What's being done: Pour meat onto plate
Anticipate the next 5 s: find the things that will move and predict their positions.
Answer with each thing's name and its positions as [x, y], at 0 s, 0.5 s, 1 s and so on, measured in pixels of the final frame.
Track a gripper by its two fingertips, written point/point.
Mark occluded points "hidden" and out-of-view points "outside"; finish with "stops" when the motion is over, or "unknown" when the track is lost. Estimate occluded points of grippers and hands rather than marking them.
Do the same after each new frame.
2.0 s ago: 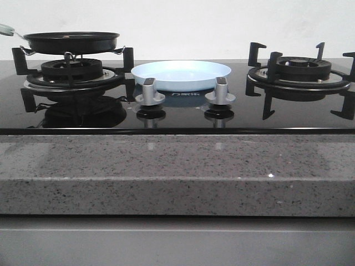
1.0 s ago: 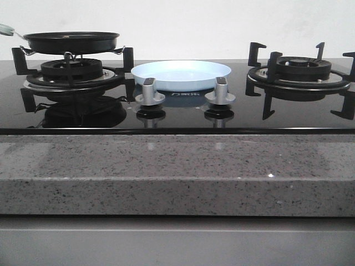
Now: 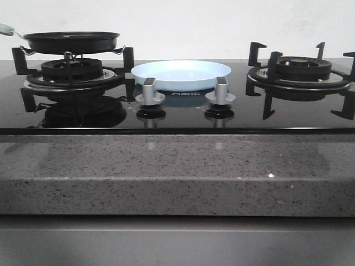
light blue plate: [181, 75] [181, 75] [181, 75] [181, 75] [181, 75] [181, 75] [181, 75] [185, 81] [185, 67] [185, 40] [183, 83]
robot's right gripper: outside outside outside [288, 1]/[316, 6] [231, 35]/[251, 38] [217, 55]/[234, 56] [217, 70]/[230, 71] [222, 72]/[224, 72] [224, 53]/[225, 53] [232, 15]/[234, 16] [233, 59]/[235, 59]

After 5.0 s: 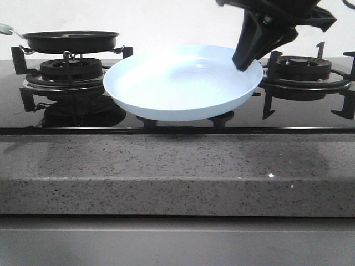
black frying pan: [69, 42] [69, 42] [69, 42] [69, 42] [69, 42] [69, 42] [70, 41] [71, 34] [70, 10] [90, 4] [119, 7]
brown meat slices: [68, 40] [68, 40] [68, 40] [68, 40] [68, 40] [68, 40] [69, 39] [71, 33] [76, 7] hidden [124, 11]

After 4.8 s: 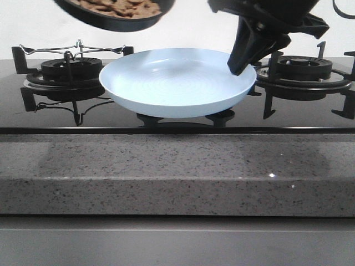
black frying pan: [113, 8] [127, 6] [140, 3] [154, 1] [140, 1] [100, 7] [75, 21] [72, 34] [68, 37] [71, 40] [73, 42]
brown meat slices: [119, 7] [131, 18] [143, 28] [162, 79] [165, 89] stops

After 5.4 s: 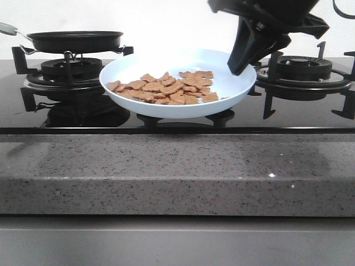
light blue plate: [178, 83] [178, 83] [178, 83] [184, 78] [189, 72] [192, 75] stops
brown meat slices: [165, 89] [165, 89] [166, 88] [173, 82] [181, 77] [186, 77] stops
robot's right gripper: [230, 63]/[232, 63] [230, 63]/[232, 63] [230, 63]/[232, 63] [246, 24]/[248, 25] [227, 43]/[229, 43] [226, 62]/[236, 64] [237, 15]/[256, 20] outside outside outside outside

